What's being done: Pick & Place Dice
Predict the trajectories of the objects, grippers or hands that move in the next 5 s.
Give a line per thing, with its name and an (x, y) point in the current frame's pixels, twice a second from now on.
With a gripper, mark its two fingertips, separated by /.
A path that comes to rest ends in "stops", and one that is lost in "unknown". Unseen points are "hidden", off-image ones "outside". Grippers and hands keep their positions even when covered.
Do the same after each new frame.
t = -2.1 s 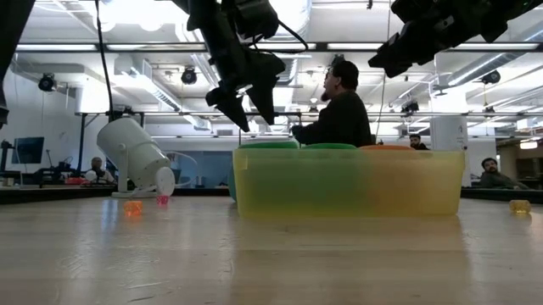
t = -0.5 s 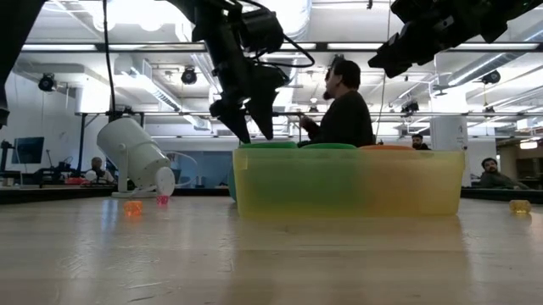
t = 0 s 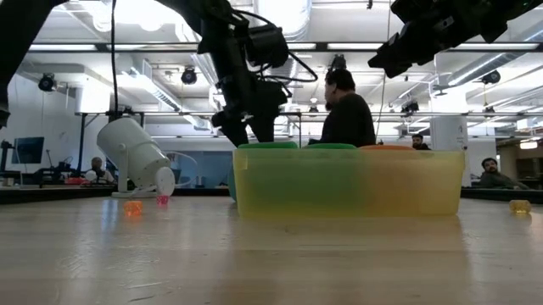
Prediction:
robot's left gripper: (250, 156)/(271, 153) (252, 155)/(275, 151) (252, 159)/(275, 156) (248, 154)/(273, 152) (251, 155)/(275, 153) (248, 159)/(273, 157) (249, 155)/(275, 153) (248, 159)/(274, 156) (247, 159)/(276, 154) (247, 159)/(277, 154) (248, 148)/(280, 140)

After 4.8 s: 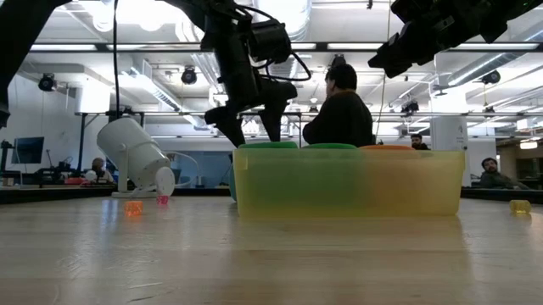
large teal die: (250, 180) (250, 180) (251, 180) (254, 180) hidden hidden hidden hidden hidden hidden (240, 101)
robot's left gripper: (246, 154)/(277, 147) (244, 148)/(277, 139) (241, 162)/(276, 155) (241, 157)/(277, 152) (247, 158)/(280, 152) (250, 168)/(283, 163) (252, 170)/(287, 165) (255, 170)/(282, 166) (251, 166)/(278, 163) (240, 141)/(265, 138) (229, 94)/(250, 84)

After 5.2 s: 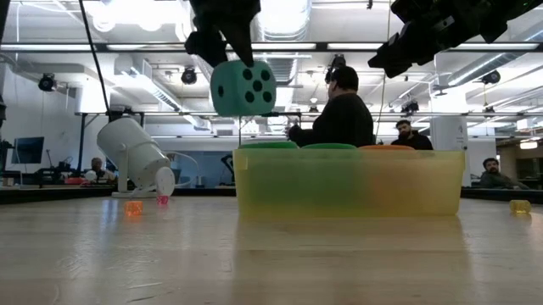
large teal die: (243, 88) (267, 82) (283, 91) (282, 98) (280, 106) (279, 111) (279, 110) (283, 103) (290, 92) (293, 89) (288, 98)
robot's left gripper: (232, 81)/(250, 68) (257, 66)/(272, 41) (272, 89)/(285, 64) (272, 88)/(279, 59) (268, 104)/(272, 79) (269, 104)/(274, 81) (272, 94)/(271, 75) (275, 101)/(271, 85) (276, 101)/(273, 84) (273, 86)/(300, 54) (264, 92)/(310, 57)

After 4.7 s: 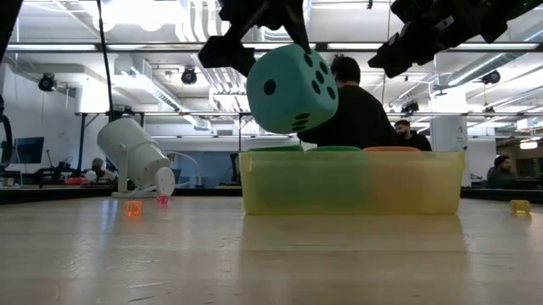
large teal die: (293, 89) (284, 103) (276, 118) (268, 127) (262, 132) (258, 135) (259, 138) (259, 136) (258, 137) (255, 149) (248, 167)
translucent yellow container: (351, 183) (351, 183) (349, 183) (338, 183) (330, 183) (323, 183) (320, 183) (316, 183) (313, 183) (313, 183) (308, 182)
large green die: (334, 177) (334, 177) (333, 177) (327, 177) (323, 177) (321, 177) (320, 177) (319, 177) (318, 178) (316, 178) (310, 179)
large orange die: (392, 177) (392, 177) (389, 177) (384, 177) (380, 177) (377, 177) (376, 177) (373, 177) (372, 177) (370, 177) (362, 178)
robot's left gripper: (269, 88)/(305, 54) (257, 100)/(305, 69) (248, 117)/(297, 91) (243, 124)/(289, 104) (241, 135)/(287, 119) (239, 129)/(282, 116) (241, 133)/(283, 123) (243, 123)/(283, 115) (243, 121)/(282, 114) (238, 136)/(279, 127) (225, 155)/(272, 146)

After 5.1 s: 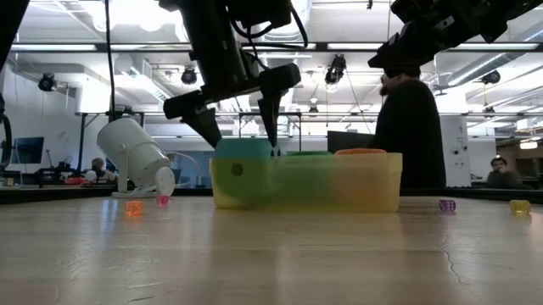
robot's left gripper: (225, 156)/(273, 147) (228, 151)/(277, 140) (225, 133)/(272, 119) (209, 133)/(255, 122) (202, 163)/(249, 153) (205, 150)/(250, 139) (212, 125)/(252, 110) (209, 75)/(242, 58) (204, 63)/(235, 43) stops

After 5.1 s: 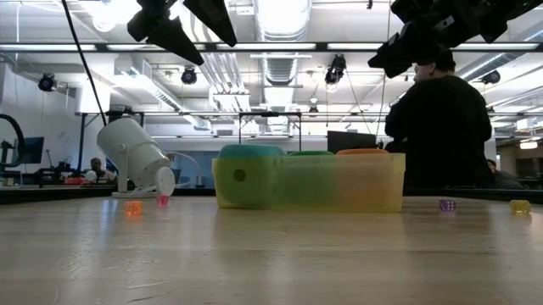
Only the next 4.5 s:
robot's right gripper: (370, 64)/(370, 64) (370, 64)/(370, 64) (371, 58)/(371, 58) (419, 57)/(419, 57) (444, 91)/(444, 91) (445, 107)/(445, 107) (453, 108)/(453, 108) (453, 119)/(450, 121) (465, 137)/(449, 143) (467, 186)/(453, 188)

